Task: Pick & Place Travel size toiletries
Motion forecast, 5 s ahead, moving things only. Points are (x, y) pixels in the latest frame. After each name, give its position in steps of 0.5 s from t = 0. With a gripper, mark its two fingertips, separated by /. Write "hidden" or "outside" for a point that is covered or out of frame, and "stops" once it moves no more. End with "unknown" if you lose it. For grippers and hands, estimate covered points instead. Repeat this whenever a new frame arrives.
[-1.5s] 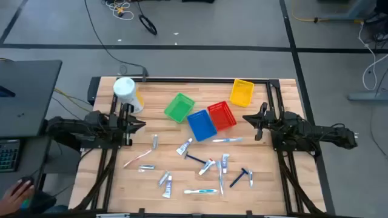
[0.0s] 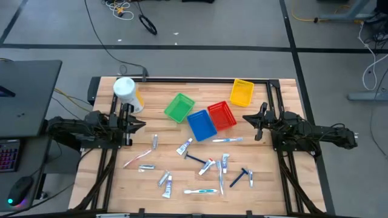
robot's left gripper: (146, 123)/(146, 124) (146, 123)/(146, 124) (146, 123)/(146, 124) (146, 123)/(146, 124) (146, 123)/(146, 124) (146, 123)/(146, 124) (146, 123)/(146, 123) (146, 125)/(146, 125) (148, 117)/(149, 120) (153, 113)/(154, 118) (155, 118)/(155, 123)
robot's right gripper: (243, 117)/(243, 117) (243, 117)/(243, 117) (243, 117)/(243, 117) (243, 117)/(243, 117) (243, 117)/(243, 117) (243, 116)/(243, 116) (245, 114)/(245, 114) (246, 110)/(246, 109) (241, 112)/(242, 109) (240, 111)/(241, 107) (229, 107)/(231, 103)

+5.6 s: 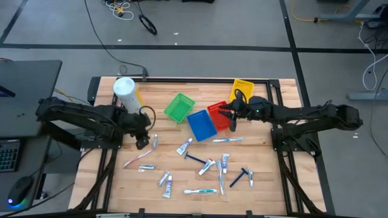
pink wrapped toothbrush: (138, 159) (137, 158) (137, 157) (137, 157) (148, 142) (161, 125) (176, 108) (179, 106) stops
robot's left gripper: (148, 134)/(150, 139) (141, 147)/(144, 153) (140, 153)/(142, 158) (139, 154)/(140, 155) (147, 150)/(147, 150) (167, 125)/(167, 125) (184, 102)/(184, 102) (183, 106)/(183, 107) (181, 103)/(182, 107) (176, 105)/(177, 110) (172, 121)/(170, 127)
robot's right gripper: (217, 112)/(218, 108) (216, 114)/(218, 107) (215, 114)/(217, 107) (215, 113)/(217, 106) (215, 112)/(217, 106) (215, 112)/(217, 105) (215, 107)/(217, 100) (216, 107)/(218, 100) (216, 107)/(218, 100) (218, 112)/(220, 106) (216, 124)/(218, 118)

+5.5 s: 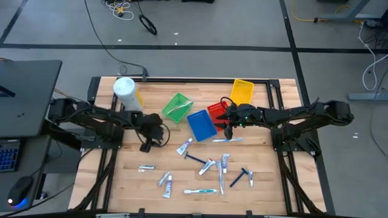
small silver tube: (159, 141) hidden hidden hidden (202, 125) (196, 120) stops
robot's left gripper: (163, 140)/(160, 145) (161, 139)/(158, 144) (166, 136)/(165, 137) (189, 120)/(189, 122) (202, 124)/(202, 125) (196, 115)/(196, 118) (197, 114)/(197, 120) (190, 115)/(190, 121) (184, 129)/(184, 135) stops
robot's right gripper: (214, 125)/(216, 118) (214, 124)/(215, 118) (214, 124)/(215, 118) (214, 124)/(215, 118) (214, 125)/(216, 118) (214, 125)/(216, 118) (214, 124)/(216, 117) (214, 126)/(216, 120) (218, 146)/(219, 140) (229, 157)/(231, 152) (224, 158)/(227, 155)

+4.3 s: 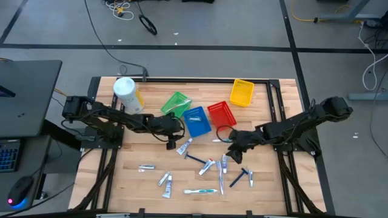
white and purple toothpaste tube: (225, 163) (224, 163) (224, 166) (224, 167) (220, 153) (219, 118) (220, 108) (219, 112) stops
robot's left gripper: (184, 130)/(184, 136) (185, 130)/(186, 136) (185, 129)/(186, 136) (185, 129)/(186, 136) (186, 129)/(186, 136) (186, 129)/(186, 135) (186, 127)/(187, 133) (186, 127)/(187, 133) (186, 127)/(187, 133) (188, 126)/(189, 132) (188, 119)/(190, 125)
robot's right gripper: (226, 155)/(229, 150) (224, 158)/(227, 154) (224, 158)/(226, 156) (225, 158)/(225, 158) (221, 148)/(221, 148) (221, 109)/(222, 109) (223, 102)/(223, 102) (221, 104)/(223, 102) (218, 125)/(219, 121) (228, 167)/(226, 161) (239, 182)/(236, 177)

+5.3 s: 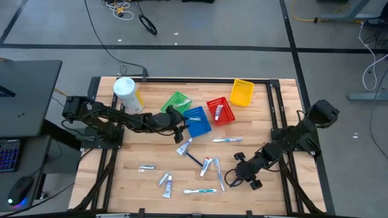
dark blue razor: (239, 177) (239, 144) (238, 111) (246, 83) hidden hidden hidden hidden hidden (241, 95) (241, 95)
robot's left gripper: (188, 119)/(190, 125) (188, 119)/(190, 125) (189, 120)/(190, 126) (190, 122)/(191, 128) (190, 122)/(191, 128) (190, 122)/(191, 128) (188, 123)/(190, 129) (184, 135)/(186, 141) (178, 141)/(180, 147) (181, 146)/(182, 152) (185, 146)/(185, 153)
robot's right gripper: (240, 180)/(237, 175) (228, 170)/(228, 169) (237, 106)/(238, 105) (245, 87)/(247, 87) (240, 92)/(242, 91) (238, 93)/(242, 92) (226, 95)/(230, 92) (212, 110)/(213, 104) (209, 101)/(211, 95) (209, 100)/(211, 94) (209, 110)/(210, 104)

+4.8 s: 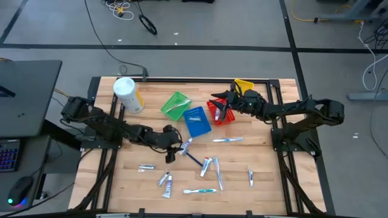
white and teal toothbrush: (201, 191) (201, 191) (201, 191) (201, 191) (201, 191) (200, 190) (199, 186) (191, 167) (182, 137) (179, 109) (182, 104)
dark blue razor: (193, 159) (193, 159) (193, 159) (193, 159) (193, 159) (193, 159) (193, 159) (192, 155) (192, 151) stops
robot's left gripper: (183, 143)/(183, 149) (188, 141)/(188, 147) (188, 140)/(189, 146) (191, 172)/(190, 180) (195, 186)/(194, 193) (192, 184)/(192, 191) (193, 182)/(192, 185) (183, 167)/(184, 171) (173, 138)/(175, 142) (171, 106)/(173, 108) (175, 105)/(177, 107)
robot's right gripper: (209, 101)/(211, 95) (211, 122)/(211, 117) (211, 141)/(211, 136) (212, 169)/(211, 163) (212, 174)/(211, 169) stops

